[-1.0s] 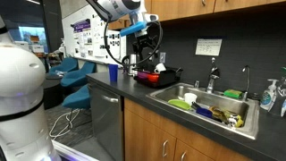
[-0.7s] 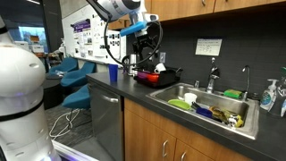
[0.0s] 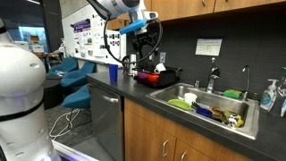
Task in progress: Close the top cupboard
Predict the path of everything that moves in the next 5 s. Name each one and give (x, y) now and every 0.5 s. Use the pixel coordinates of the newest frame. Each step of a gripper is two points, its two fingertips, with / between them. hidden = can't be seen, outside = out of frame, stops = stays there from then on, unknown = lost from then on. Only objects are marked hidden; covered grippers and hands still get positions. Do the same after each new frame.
gripper: (157, 55)/(143, 58) (155, 40)/(141, 42) (142, 26)/(129, 26) (123, 21)/(110, 22) (122, 18)/(109, 19) (122, 14)/(110, 16) (124, 8)/(111, 11) (118, 8)/(106, 11) (117, 5)/(105, 8) (117, 8)/(105, 11) (119, 9)/(107, 12)

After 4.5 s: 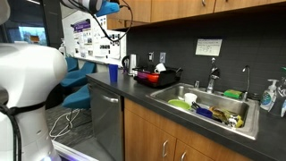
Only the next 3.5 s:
gripper: (117, 8)/(105, 11) (119, 9)/(108, 12) (119, 10)/(108, 14) (118, 13)/(107, 17) (116, 14)/(106, 19) (117, 16)/(108, 21) (121, 18)/(113, 24) (131, 23)/(124, 29)

